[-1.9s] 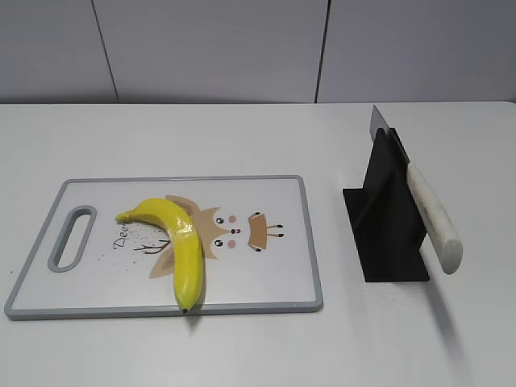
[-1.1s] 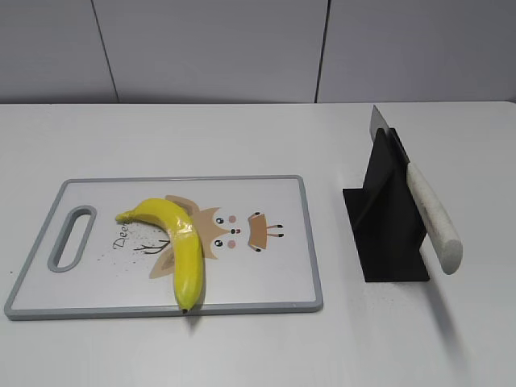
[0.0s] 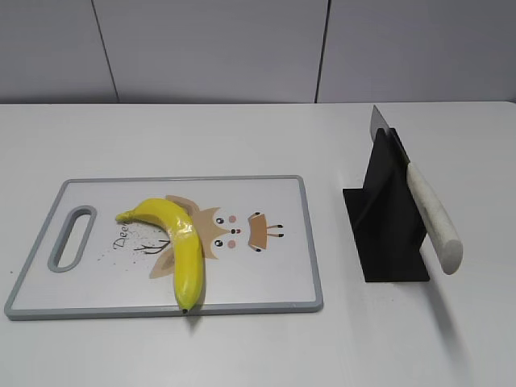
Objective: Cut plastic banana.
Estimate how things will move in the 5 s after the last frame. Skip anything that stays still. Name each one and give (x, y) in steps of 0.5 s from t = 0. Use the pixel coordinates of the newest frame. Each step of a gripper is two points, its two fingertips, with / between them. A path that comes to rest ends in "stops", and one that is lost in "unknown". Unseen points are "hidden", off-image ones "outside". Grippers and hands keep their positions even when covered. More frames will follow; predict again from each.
white-handled knife: (415, 185) (415, 185) (415, 185) (415, 185) (415, 185) (415, 185) (418, 180) (433, 150) (430, 114) (356, 59) (256, 92)
robot's right gripper: outside outside outside (458, 203)/(514, 203) (407, 235)/(454, 230) (404, 257)/(436, 255) (411, 247)/(430, 247) (436, 192)/(457, 193) (444, 156)/(464, 155) (387, 102)/(399, 92) (325, 121)/(329, 108)

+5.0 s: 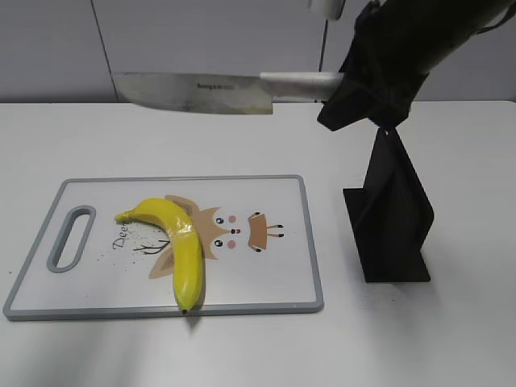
white-handled knife: (256, 92) (201, 153) (199, 165) (194, 169) (195, 171) (200, 186) (206, 211) (210, 221) (210, 191) (209, 159) (209, 159)
robot's left gripper: outside (65, 106)/(64, 148) (98, 157)/(96, 193) (103, 183)/(102, 219) (106, 200)/(106, 201) (113, 214)/(113, 214) (134, 241)/(134, 241) (137, 244)/(137, 244) (129, 221)/(129, 221) (110, 176)/(110, 176) (118, 147)/(122, 185)
robot's right gripper: (325, 121)/(329, 108) (279, 162)/(277, 149) (276, 180)/(273, 167) (269, 174)/(267, 161) (269, 177)/(267, 164) (277, 196)/(274, 184) (288, 229)/(285, 218) (289, 235)/(286, 223) (290, 205)/(287, 193) (291, 171)/(288, 158) (292, 172)/(289, 159)

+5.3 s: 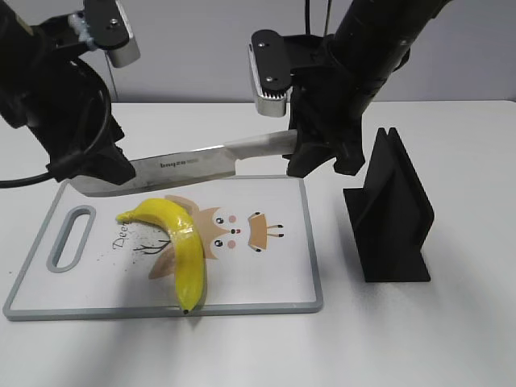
white-handled knife: (210, 161) (226, 148) (257, 117) (316, 97) (389, 85) (429, 104) (448, 144) (450, 160) (440, 163) (427, 183) (423, 200)
robot's left gripper: (120, 133)/(127, 182) (21, 52)/(56, 91) outside outside outside outside stops
robot's right gripper: (292, 172)/(289, 159) (299, 171)/(298, 159) (308, 163)/(316, 154) (312, 142)/(326, 138) (377, 132)/(395, 129) (454, 168)/(476, 169) (453, 211)/(475, 211) (453, 206)/(474, 206) (435, 220)/(455, 221) (427, 236)/(446, 236) (402, 243)/(465, 244)

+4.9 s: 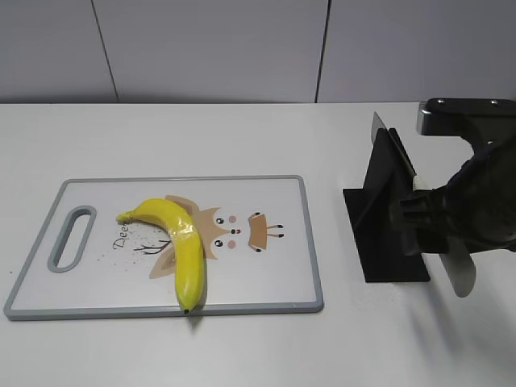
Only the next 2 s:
robot's right gripper: (411, 248)/(461, 249) (411, 175)/(477, 167) outside outside outside

